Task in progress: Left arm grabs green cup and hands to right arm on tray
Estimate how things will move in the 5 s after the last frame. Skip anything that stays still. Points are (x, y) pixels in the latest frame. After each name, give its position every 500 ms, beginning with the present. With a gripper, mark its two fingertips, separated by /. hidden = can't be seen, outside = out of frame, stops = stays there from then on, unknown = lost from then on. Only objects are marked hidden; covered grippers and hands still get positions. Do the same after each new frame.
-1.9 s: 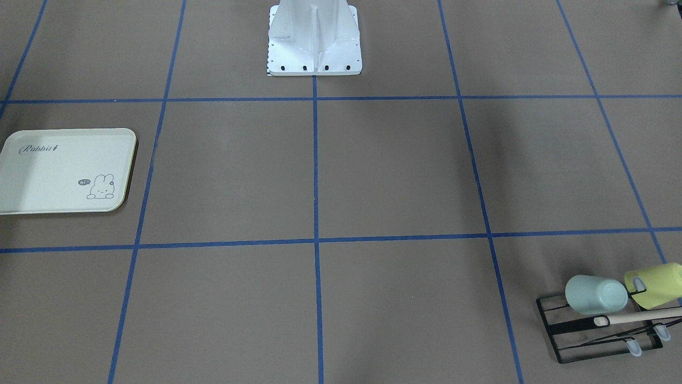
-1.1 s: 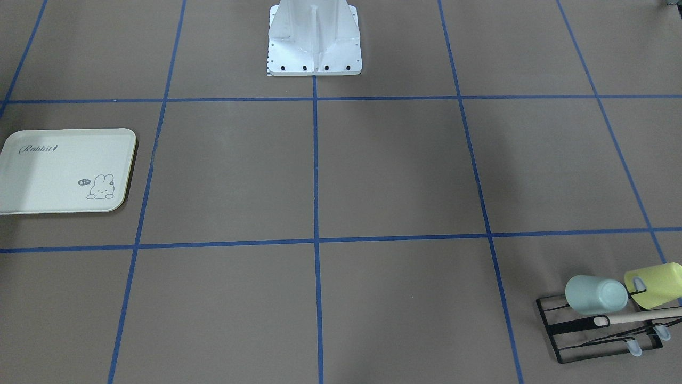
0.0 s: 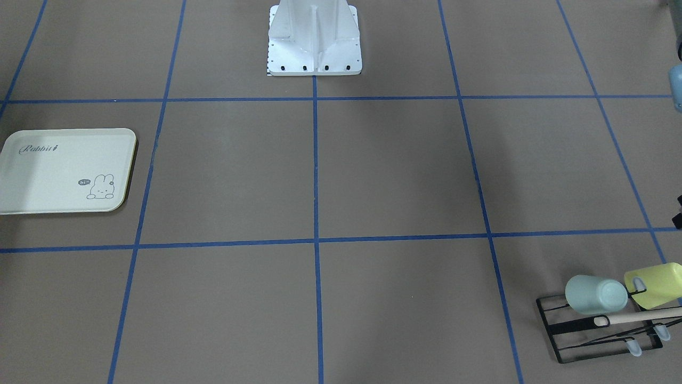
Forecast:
robot's left gripper: outside/(664, 230) (668, 245)/(626, 252) (635, 257)/(594, 269) (633, 267)/(593, 280) (622, 272)/(583, 284) (611, 274)/(572, 287) (612, 279)/(573, 290) (617, 282)/(577, 292) (623, 285)/(584, 295) (628, 288)/(588, 299) (627, 289)/(587, 299)

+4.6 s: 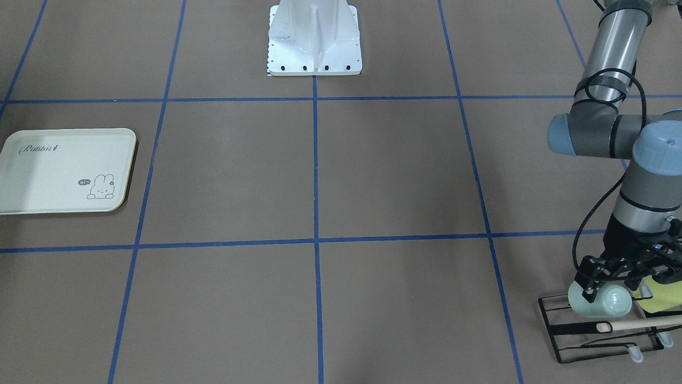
pale green cup: (599, 299) (599, 298) (598, 297) (598, 295) (598, 295) (602, 295) (606, 295) (612, 294) (632, 292) (652, 289) (646, 281)
robot's left gripper: (628, 289)/(588, 299) (627, 289)/(587, 299) (626, 290)/(588, 300) (626, 290)/(588, 299) (625, 290)/(590, 299) (622, 292)/(592, 300) (628, 293)/(599, 301) (635, 292)/(605, 299) (655, 280)/(624, 288) outside/(664, 289) outside/(662, 283)

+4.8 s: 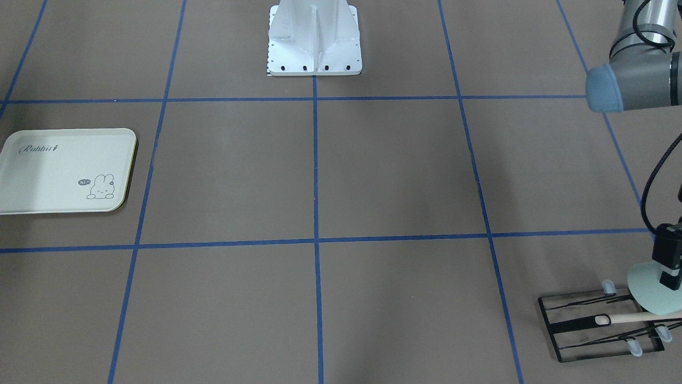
pale green cup: (662, 287) (617, 269) (571, 251) (516, 237) (489, 215) (446, 184) (382, 148) (366, 133) (375, 128) (364, 117) (352, 106)
robot's left gripper: outside/(669, 286) (662, 259)/(638, 270) (594, 240)/(577, 252) (531, 229)/(520, 242) (515, 200)/(521, 212) (433, 174)/(441, 178) (375, 140)/(385, 137) (379, 129)/(394, 125) (378, 121)/(393, 116) (374, 117)/(389, 112) (359, 106)/(373, 103)
robot's right gripper: outside outside outside outside (41, 217)/(20, 224) (134, 203)/(112, 215) (190, 172)/(165, 192) (223, 133)/(197, 161) (248, 97)/(222, 134) (268, 73)/(248, 119) (275, 53)/(258, 104)

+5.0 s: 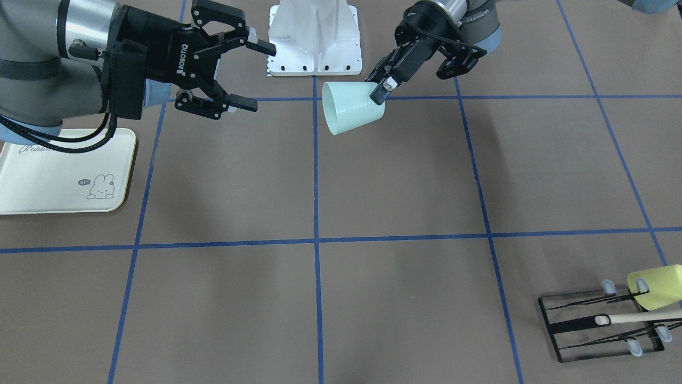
pale green cup: (353, 107) (341, 94) (338, 92) stops
robot's left gripper: (360, 108)/(374, 104) (349, 96)/(362, 93) (345, 94)/(358, 91) stops
robot's right gripper: (274, 53)/(257, 104) (286, 54)/(271, 99) (305, 58)/(291, 100) (317, 65)/(301, 106) (329, 69)/(313, 106) (332, 74)/(316, 109) (332, 74)/(316, 108) (328, 73)/(313, 107) (329, 70)/(314, 104) (332, 67)/(317, 101) (329, 61)/(314, 95)

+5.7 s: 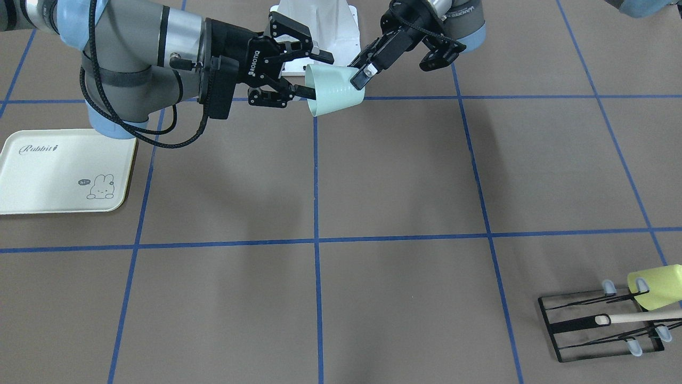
pale green cup: (335, 91) (335, 91) (333, 94) (331, 97) (329, 101) (251, 143) (162, 191) (95, 218) (63, 211) (32, 203) (19, 190)
robot's left gripper: (342, 92)/(353, 88) (342, 92)/(353, 88) (342, 92)/(354, 88) (344, 91)/(359, 86) (344, 88)/(361, 83) (340, 87)/(352, 78) (343, 98)/(338, 81) (362, 123)/(339, 108) (386, 138)/(361, 124) (412, 149)/(385, 138) (424, 152)/(398, 143)
robot's right gripper: (331, 60)/(317, 93) (332, 67)/(323, 87) (330, 72)/(326, 81) (328, 76)/(327, 77) (321, 82)/(320, 84) (267, 131)/(266, 132) (171, 182)/(170, 183) (87, 209)/(86, 209) (43, 230)/(42, 231) (16, 220)/(14, 220) (30, 171)/(29, 171)

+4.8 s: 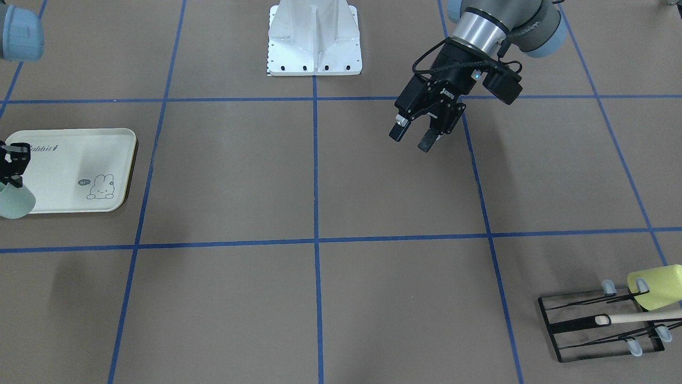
pale green cup: (12, 198) (32, 175) (44, 164) (51, 160) stops
robot's left gripper: (421, 152)/(394, 141) (427, 153)/(401, 144) (456, 163)/(424, 155) (520, 166)/(480, 160) (584, 156)/(540, 150) (619, 152)/(573, 145) (672, 149)/(620, 142) outside/(668, 138) outside outside outside
robot's right gripper: (19, 183)/(17, 183) (44, 157)/(42, 157) (53, 152)/(52, 153) (61, 151)/(60, 152) (72, 150)/(53, 154) (59, 149)/(12, 159) outside outside outside outside outside

